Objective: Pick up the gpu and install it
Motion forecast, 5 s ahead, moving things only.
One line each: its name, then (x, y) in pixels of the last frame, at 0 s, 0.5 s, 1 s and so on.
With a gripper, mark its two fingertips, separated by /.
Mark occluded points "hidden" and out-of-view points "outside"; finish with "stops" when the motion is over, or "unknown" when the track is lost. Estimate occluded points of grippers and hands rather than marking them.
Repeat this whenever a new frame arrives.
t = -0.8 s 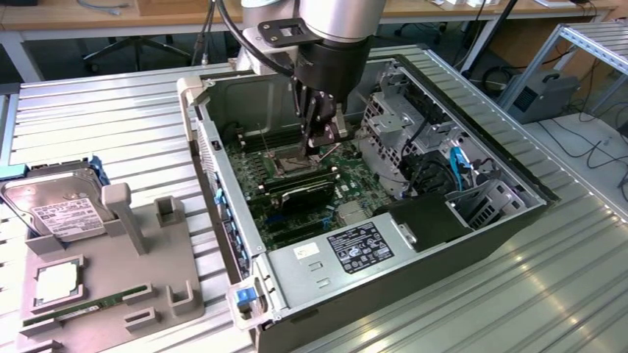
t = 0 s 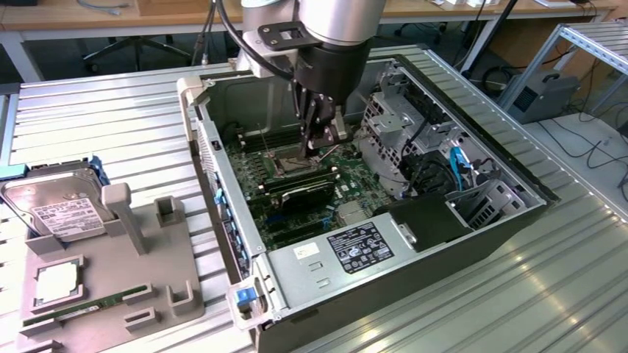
black robot gripper: (304, 158)/(308, 160) (303, 164)/(307, 166) (302, 169)/(306, 171) (300, 176)/(304, 177) (298, 181)/(302, 183) (295, 183)/(299, 185) (293, 186)/(297, 188) (290, 188)/(294, 190) stops

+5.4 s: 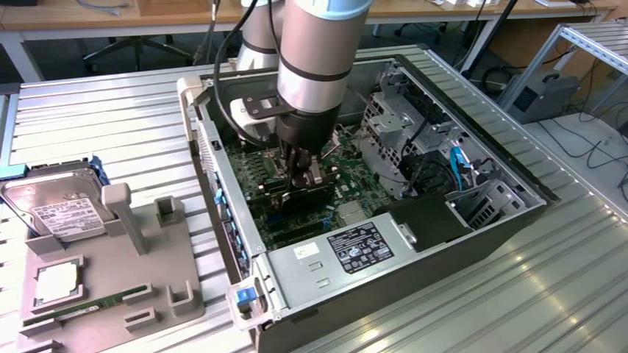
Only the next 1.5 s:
black robot gripper: (287, 192)/(291, 194) (289, 185)/(293, 187) (291, 178)/(295, 180) (293, 172)/(297, 174)

